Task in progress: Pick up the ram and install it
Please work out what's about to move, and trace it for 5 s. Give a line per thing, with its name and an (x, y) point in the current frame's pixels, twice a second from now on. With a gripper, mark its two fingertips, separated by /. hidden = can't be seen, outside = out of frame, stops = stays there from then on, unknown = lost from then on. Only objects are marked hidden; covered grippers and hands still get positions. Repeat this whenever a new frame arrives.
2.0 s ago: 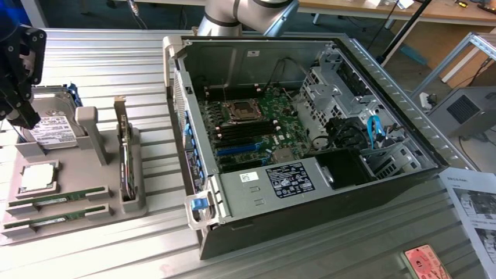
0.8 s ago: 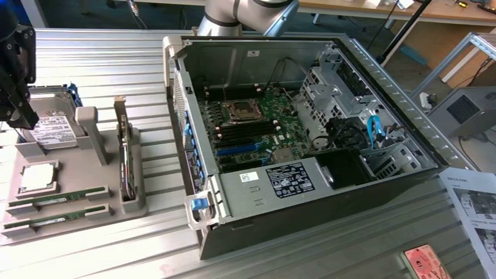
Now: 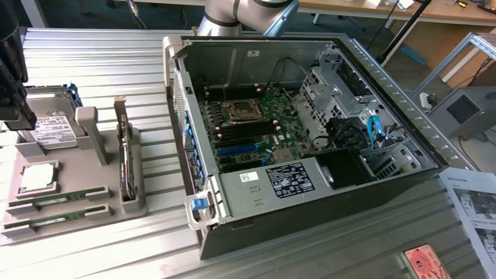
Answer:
gripper: (38, 129)/(38, 129) (37, 129)/(37, 130) (38, 131)/(38, 131) (40, 133)/(40, 134) (41, 135)/(41, 136) (41, 135)/(41, 136) (41, 135)/(41, 136) (42, 133)/(41, 138) (42, 133)/(41, 138) (42, 130)/(41, 142) (42, 129)/(41, 143)

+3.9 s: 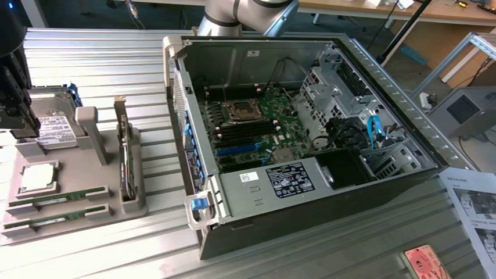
gripper: (42, 133)/(41, 138) (42, 131)/(41, 140) (42, 129)/(41, 143) (43, 131)/(42, 145) (45, 133)/(43, 147) (46, 136)/(45, 150) (47, 139)/(46, 152) (48, 140)/(47, 154) stops

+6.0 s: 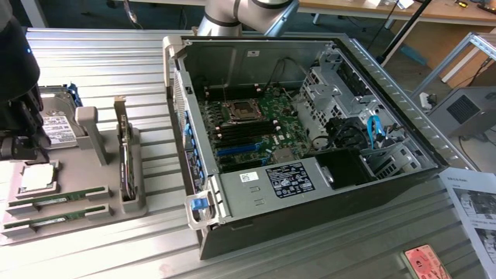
gripper: (51, 149)/(51, 163) (53, 153)/(52, 167) (55, 156)/(54, 170) (56, 159)/(55, 173) (57, 162)/(57, 176) (59, 165)/(58, 179) (60, 168)/(59, 182) (61, 171)/(61, 185) (62, 174)/(62, 187) (63, 176)/(63, 190) (64, 179)/(64, 192)

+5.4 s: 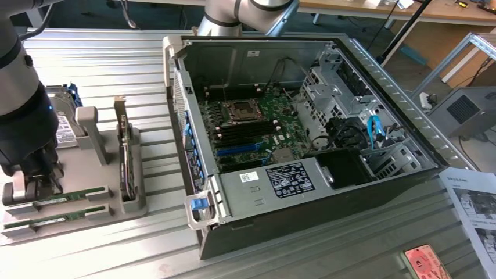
gripper: (65, 180)/(64, 194) (66, 183)/(65, 196) (67, 186)/(66, 199) (68, 189)/(67, 202) (69, 191)/(68, 205) (70, 194)/(70, 207) (71, 196)/(71, 210) stops

